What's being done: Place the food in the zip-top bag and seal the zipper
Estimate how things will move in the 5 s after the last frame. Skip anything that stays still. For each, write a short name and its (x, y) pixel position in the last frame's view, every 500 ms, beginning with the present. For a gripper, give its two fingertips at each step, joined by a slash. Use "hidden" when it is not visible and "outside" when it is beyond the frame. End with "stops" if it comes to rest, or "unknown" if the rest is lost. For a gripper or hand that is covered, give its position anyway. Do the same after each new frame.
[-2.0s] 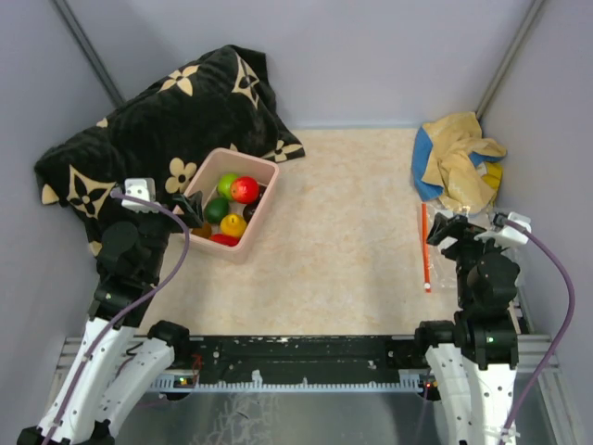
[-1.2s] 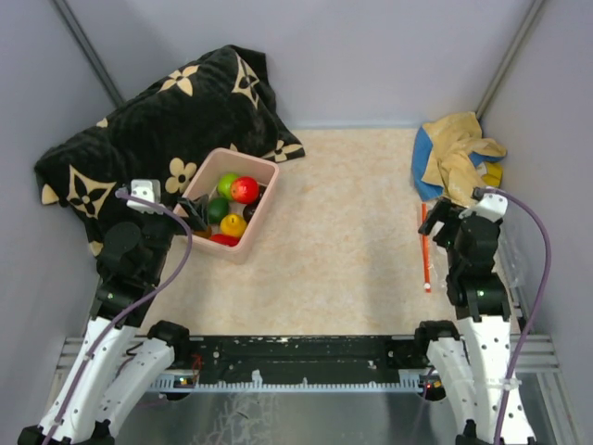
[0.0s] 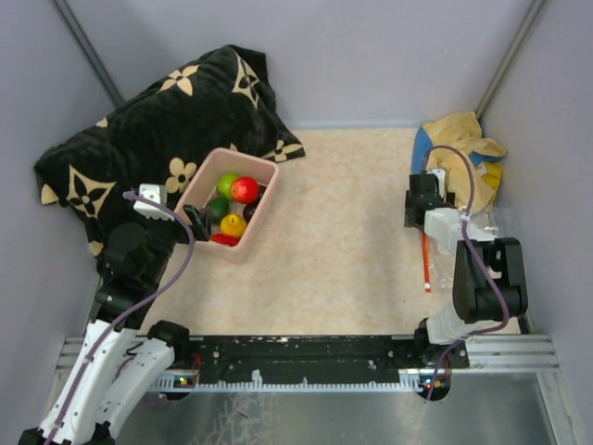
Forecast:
clear zip-top bag with orange zipper: (471, 248) (476, 250) (478, 252) (472, 248) (441, 246) (411, 245) (386, 244) (366, 243) (357, 240) (350, 240) (349, 240)
robot's left gripper: (177, 204)/(211, 206) (181, 207)/(214, 210) (183, 208)/(216, 211) (190, 206)/(220, 210) (196, 205)/(224, 208) (238, 210)/(258, 216) (282, 224)/(300, 231) (299, 224)/(319, 228) (308, 224)/(325, 228) (298, 226)/(315, 230) (296, 232)/(314, 236)
robot's right gripper: (419, 222)/(445, 224) (435, 224)/(445, 224) (440, 227)/(446, 227) (440, 224)/(441, 224) (407, 213)/(408, 213) (353, 209)/(354, 209) (336, 210)/(337, 210) (326, 207)/(326, 207) (322, 209)/(323, 209) stops

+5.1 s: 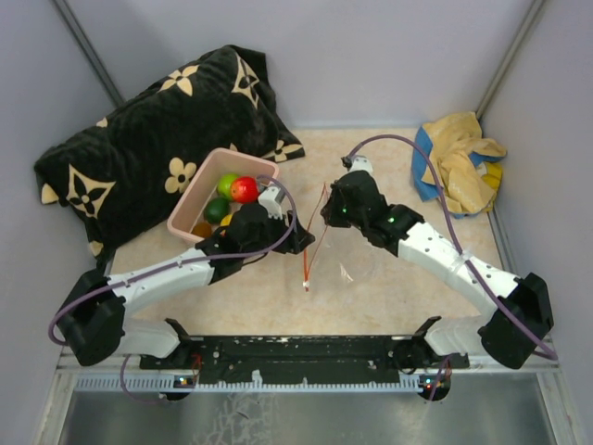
clear zip-top bag with orange zipper: (349, 240) (345, 240) (343, 231) (343, 230) (343, 228) (344, 226) (338, 221) (329, 214) (340, 216) (353, 220) (353, 221)
robot's left gripper: (299, 234)/(314, 237) (310, 232)/(310, 232) (309, 222)/(309, 222) (308, 221)/(308, 221) (307, 221)/(307, 221) (306, 220)/(306, 220) (296, 206)/(296, 206) (279, 196)/(279, 196) (295, 210)/(295, 210) (291, 207)/(308, 211) (298, 207)/(319, 210)
robot's right gripper: (322, 211)/(323, 211) (323, 211)/(331, 211) (322, 202)/(349, 204) (313, 204)/(340, 208) (312, 209)/(332, 212) (326, 221)/(338, 223) (345, 202)/(346, 202) (358, 196)/(359, 196) (347, 203)/(348, 202) (345, 207)/(345, 206) (341, 204)/(342, 204)

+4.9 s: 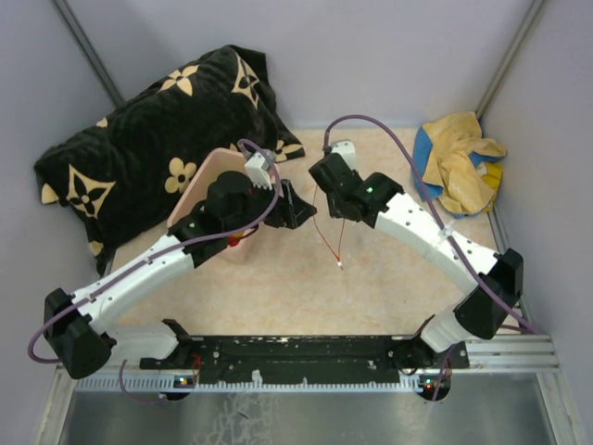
clear zip-top bag with orange zipper: (354, 221) (348, 222) (341, 224) (340, 221) (340, 219) (343, 219) (350, 220) stops
robot's left gripper: (294, 205)/(315, 209) (314, 218)/(314, 218) (310, 212)/(310, 212) (305, 213)/(305, 213) (294, 222)/(294, 222) (302, 220)/(306, 220) (300, 212)/(316, 213) (245, 191)/(270, 188) (224, 196)/(250, 187) (232, 195)/(254, 182) (240, 195)/(259, 184)
robot's right gripper: (342, 204)/(343, 204) (337, 208)/(338, 208) (325, 220)/(337, 218) (343, 223)/(345, 223) (359, 203)/(360, 203) (356, 207)/(357, 207) (352, 214)/(352, 214) (350, 214)/(350, 214) stops

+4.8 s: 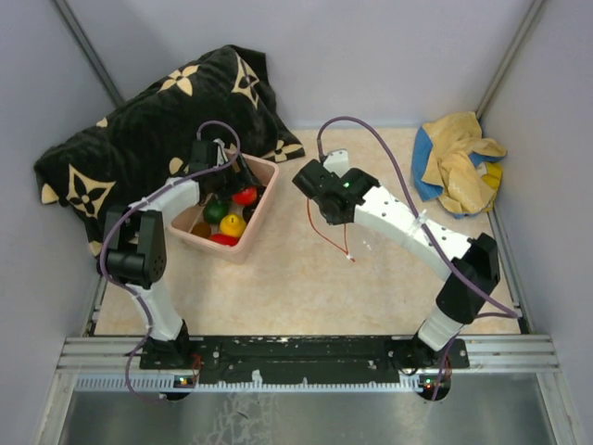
clear zip-top bag with orange zipper: (350, 220) (350, 220) (349, 220) (343, 220) (334, 221) (323, 222) (315, 221) (312, 221) (313, 220) (314, 221) (308, 213)
red apple: (244, 192) (240, 189) (240, 191) (268, 199) (286, 208) (287, 214) (285, 213) (286, 219) (328, 230) (327, 231) (314, 226)
robot's left gripper: (239, 196)/(259, 184) (237, 190)/(256, 179) (239, 189)/(258, 180) (273, 199)/(289, 193) (294, 205)/(308, 197) (285, 212)/(304, 205) (285, 204)/(307, 199) (277, 207)/(303, 202) (267, 198)/(295, 197) (258, 212)/(282, 212) (275, 215)/(275, 215)
robot's right gripper: (347, 214)/(348, 214) (346, 215)/(347, 215) (346, 214)/(346, 214) (338, 215)/(338, 215) (327, 216)/(328, 216) (316, 214)/(317, 214) (305, 217)/(306, 217) (304, 216)/(305, 216) (305, 218)/(306, 218) (307, 217)/(308, 217) (315, 218)/(320, 218)

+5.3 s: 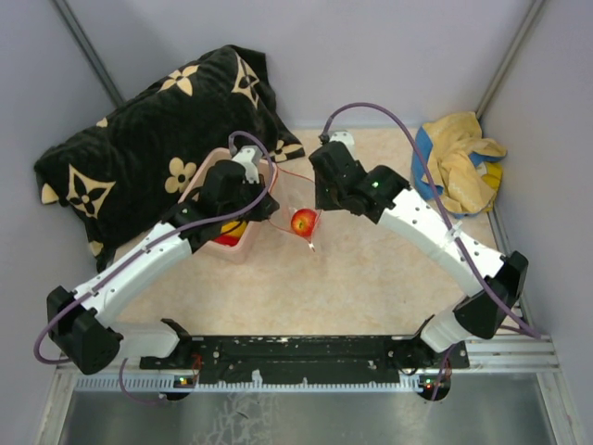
clear zip-top bag with orange zipper: (303, 208) (310, 209) (316, 209) (326, 208) (330, 206) stops
red apple: (305, 222) (316, 223) (327, 224) (338, 224) (337, 225) (343, 225) stops
yellow fruit: (233, 225) (233, 225) (233, 225) (233, 225) (233, 225) (233, 225) (234, 225) (234, 225) (232, 216) (235, 199) (249, 186)
robot's left gripper: (277, 205)/(277, 205) (278, 203)/(278, 203) (280, 201)/(281, 201) (273, 196)/(294, 199) (222, 183)/(252, 183) (218, 203)/(247, 202) (224, 222)/(248, 220) (231, 219)/(240, 219) (225, 206)/(235, 205) (217, 189)/(227, 186) (232, 174)/(240, 172)
robot's right gripper: (319, 198)/(328, 198) (328, 193)/(329, 193) (351, 184)/(352, 184) (353, 189)/(354, 189) (352, 190)/(353, 190) (346, 191)/(347, 191) (344, 195)/(345, 195) (344, 195)/(345, 195) (345, 195)/(346, 195) (345, 195)/(346, 194) (340, 195)/(341, 194)

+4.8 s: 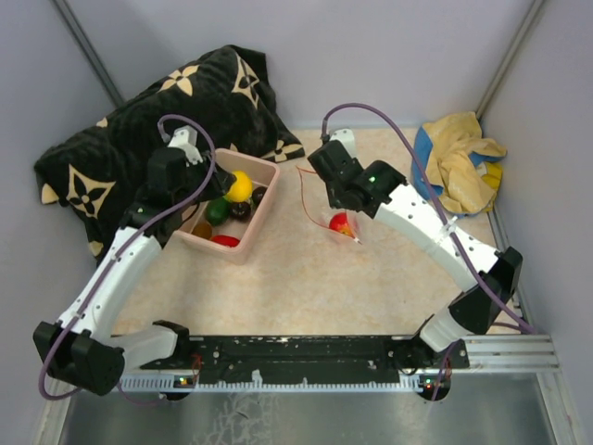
clear zip-top bag with orange zipper: (331, 206) (330, 206) (327, 208) (324, 214) (322, 213) (321, 213) stops
yellow fruit: (237, 186) (272, 185) (302, 196) (324, 224) (319, 215) (317, 216) stops
robot's left gripper: (223, 179)/(233, 177) (259, 176)/(266, 175) (290, 184)/(296, 186) (297, 194)/(297, 194) (285, 182)/(291, 183) (232, 186)/(249, 184) (219, 190)/(243, 186) (218, 188)/(245, 184) (222, 192)/(247, 188) (221, 191)/(245, 187) (216, 179)/(240, 174)
robot's right gripper: (342, 194)/(343, 194) (337, 195)/(338, 195) (332, 197)/(333, 196) (328, 198)/(329, 198) stops

